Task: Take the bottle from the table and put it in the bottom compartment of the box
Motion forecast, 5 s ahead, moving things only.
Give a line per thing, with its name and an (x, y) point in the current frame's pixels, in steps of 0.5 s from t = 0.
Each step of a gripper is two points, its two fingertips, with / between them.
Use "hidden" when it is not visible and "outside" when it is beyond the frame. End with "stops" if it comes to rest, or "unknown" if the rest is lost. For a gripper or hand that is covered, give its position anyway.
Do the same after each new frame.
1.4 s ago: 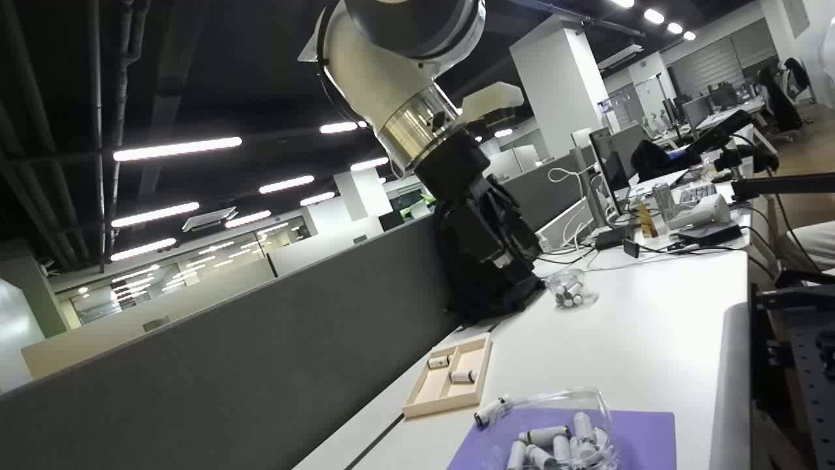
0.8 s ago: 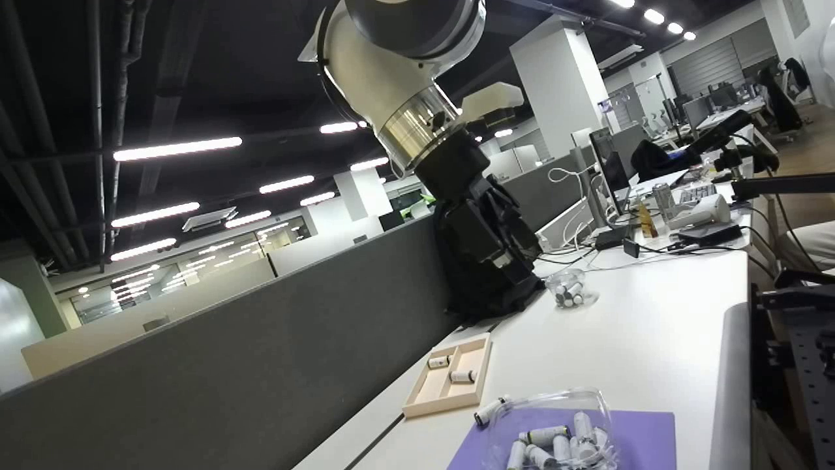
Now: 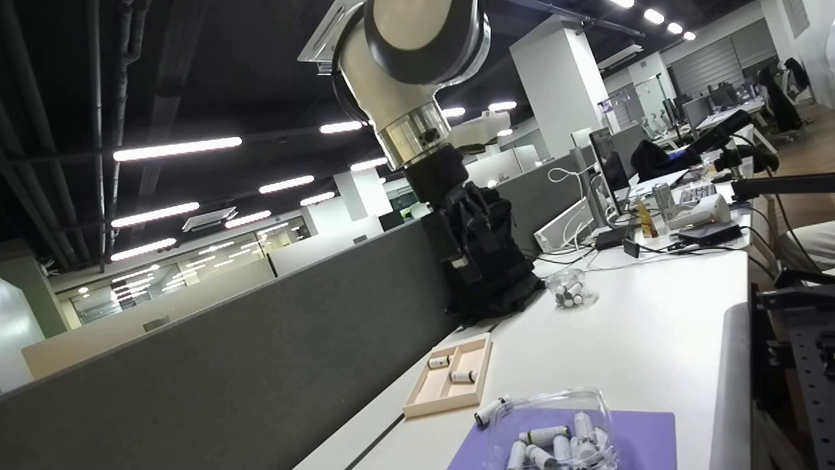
small white bottle with dark cap: (492, 413) (492, 413) (492, 413) (492, 413) (492, 413) (492, 413) (492, 413) (492, 413) (491, 412) (486, 409) (461, 378)
gripper: (489, 250)/(473, 277) (458, 268)/(444, 290) (451, 292)/(453, 306) (443, 294)/(449, 308) (448, 327)/(461, 346) (465, 356)/(481, 377) (480, 379)/(496, 400) (486, 389)/(500, 410) (489, 400)/(499, 414) (487, 408)/(492, 414) (459, 377)/(461, 382)

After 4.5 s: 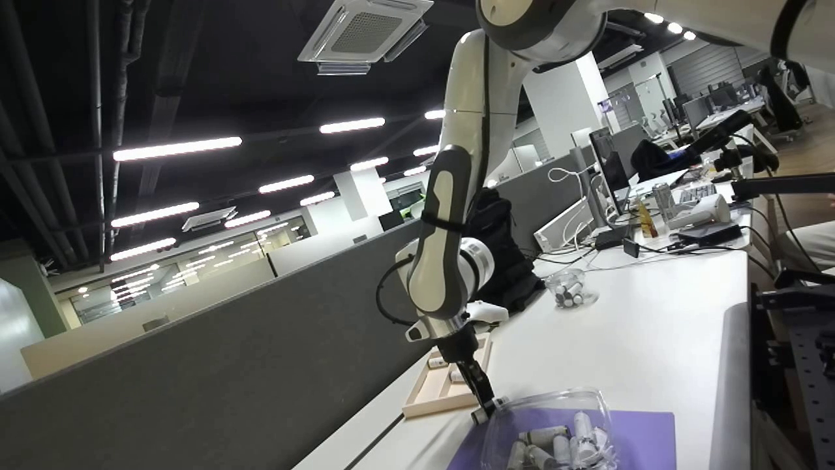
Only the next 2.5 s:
small white bottle with dark cap: (488, 411) (462, 380) (451, 363) (448, 360) (448, 369) (449, 375)
gripper: (489, 409)/(493, 414) (460, 380)/(462, 385) (450, 353)/(449, 357) (450, 359)/(447, 363) (447, 366)/(444, 372) (452, 371)/(447, 381)

